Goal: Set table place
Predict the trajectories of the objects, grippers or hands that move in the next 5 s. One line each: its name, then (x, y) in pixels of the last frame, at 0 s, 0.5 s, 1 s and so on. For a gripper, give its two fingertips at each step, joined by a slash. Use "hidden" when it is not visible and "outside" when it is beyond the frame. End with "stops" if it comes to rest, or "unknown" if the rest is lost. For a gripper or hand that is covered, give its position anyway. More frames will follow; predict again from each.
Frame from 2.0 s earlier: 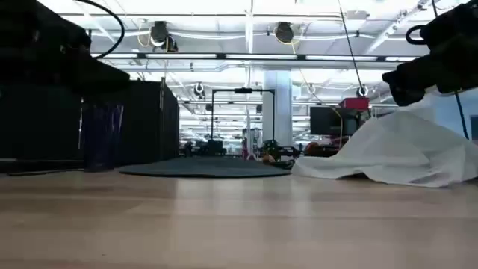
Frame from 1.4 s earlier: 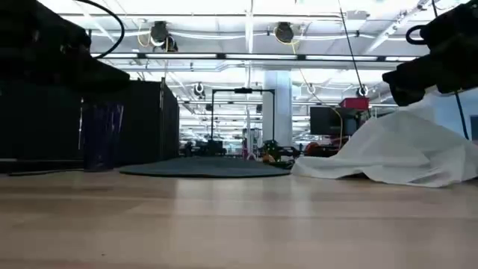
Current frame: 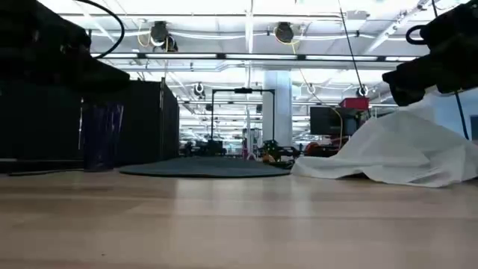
left gripper: (129, 75)/(127, 81) (132, 54)/(134, 64) (128, 28)/(128, 39) (148, 46)/(149, 53) (168, 64)/(170, 68) (187, 82)/(191, 82) (179, 114)/(183, 115) (162, 141)/(167, 141) (161, 150)/(167, 151) (163, 160)/(169, 161) (163, 164)/(169, 165)
right gripper: (382, 75)/(384, 80) (386, 51)/(375, 64) (374, 15)/(370, 28) (335, 29)/(332, 42) (295, 43)/(293, 55) (255, 58)/(254, 69) (260, 61)/(256, 73) (270, 61)/(264, 74) (273, 68)/(267, 81) stops

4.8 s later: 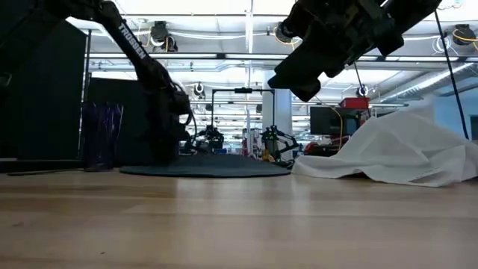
round dark woven placemat: (206, 166) (210, 167) (214, 168) (218, 169) (226, 171) (238, 172) (254, 174) (273, 176) (288, 182) (294, 184) (294, 184)
white cloth napkin: (397, 152) (397, 152) (397, 152) (398, 152) (398, 152) (400, 152) (403, 152) (406, 151) stops
left gripper: (162, 164)/(168, 165) (164, 164)/(170, 165) (167, 164)/(173, 165) (169, 164)/(175, 165) (169, 164)/(175, 165) (167, 163)/(173, 164) (164, 162)/(170, 163) (162, 163)/(168, 164) (155, 159)/(167, 161) (170, 155)/(179, 157) (198, 170)/(203, 170)
right gripper: (274, 70)/(267, 83) (274, 71)/(267, 83) (274, 71)/(267, 83) (274, 71)/(267, 83) (272, 79)/(267, 90) (271, 87)/(267, 98) (269, 91)/(267, 102) (271, 100)/(271, 110) (284, 98)/(285, 108) (294, 91)/(295, 100) (296, 86)/(298, 95)

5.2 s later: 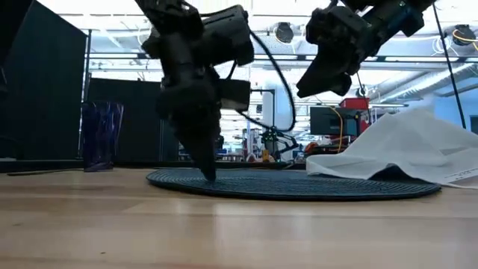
round dark woven placemat: (294, 184) (284, 191) (263, 204) (243, 216) (238, 219) stops
white cloth napkin: (409, 150) (407, 150) (402, 150) stops
left gripper: (209, 180)/(214, 181) (192, 185)/(198, 186) (155, 193)/(164, 193) (127, 200)/(138, 200) (151, 149)/(159, 149) (185, 91)/(190, 89) (209, 65)/(213, 61) (220, 58)/(223, 54) (196, 36)/(199, 35) (175, 14)/(177, 18) (176, 40)/(178, 45)
right gripper: (297, 85)/(298, 95) (297, 85)/(298, 94) (297, 84)/(299, 94) (297, 84)/(299, 94) (298, 86)/(300, 96) (304, 94)/(307, 103) (320, 115)/(324, 122) (315, 101)/(319, 105) (350, 70)/(353, 75) (362, 32)/(363, 39) (355, 31)/(355, 41)

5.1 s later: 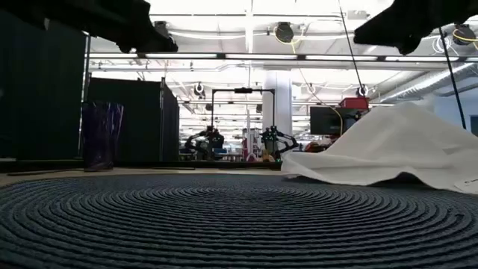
white cloth napkin: (400, 149) (400, 149) (400, 149) (400, 149) (400, 149) (400, 149) (399, 150) (399, 150) (386, 148) (355, 136) (296, 111)
right gripper: (354, 31)/(354, 41) (341, 34)/(347, 49) (344, 68)/(352, 78) (380, 50)/(383, 76) (396, 62)/(403, 89) (399, 95)/(414, 112) (399, 123)/(423, 131) (385, 131)/(420, 129) (366, 116)/(383, 116) (332, 84)/(336, 86) (280, 40)/(282, 43)

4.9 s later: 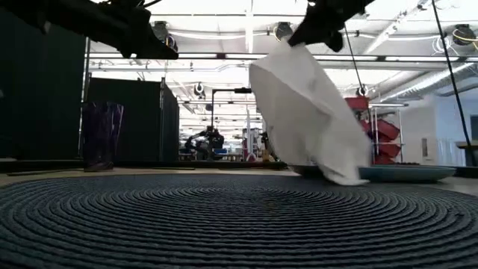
white cloth napkin: (308, 116) (246, 93) (207, 126) (205, 127) (208, 127) (211, 128) (206, 132) (202, 136) (196, 137) (190, 138) (179, 158)
left gripper: (177, 54)/(178, 58) (177, 54)/(178, 58) (177, 55)/(178, 59) (189, 84)/(190, 87) (191, 98)/(191, 101) (193, 113)/(192, 116) (178, 120)/(176, 123) (158, 132)/(155, 134) (163, 113)/(157, 117) (168, 93)/(159, 99) (178, 56)/(168, 63)
right gripper: (288, 43)/(291, 46) (245, 28)/(247, 31) (214, 69)/(217, 72) (217, 68)/(220, 71) (217, 68)/(220, 71) (217, 68)/(220, 71) (226, 76)/(233, 84) (253, 102)/(259, 112) (272, 114)/(278, 122) (291, 126)/(297, 132) (340, 142)/(356, 147)

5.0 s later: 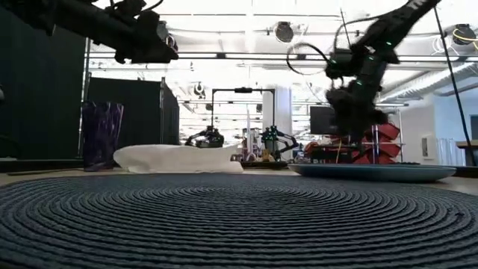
blue plate: (372, 173) (372, 173) (372, 173) (372, 171) (369, 165) (349, 162) (330, 166) (323, 170) (325, 171) (318, 165) (298, 157)
left gripper: (178, 56)/(168, 63) (176, 55)/(166, 60) (183, 56)/(176, 63) (187, 74)/(179, 79) stops
right gripper: (340, 142)/(356, 147) (364, 164)/(377, 167) (354, 161)/(367, 163) (374, 165)/(386, 164) (388, 169)/(396, 167) (387, 169)/(396, 166) (376, 167)/(386, 165) (369, 168)/(382, 166) (369, 168)/(381, 167) (353, 156)/(360, 154) (332, 139)/(338, 137)

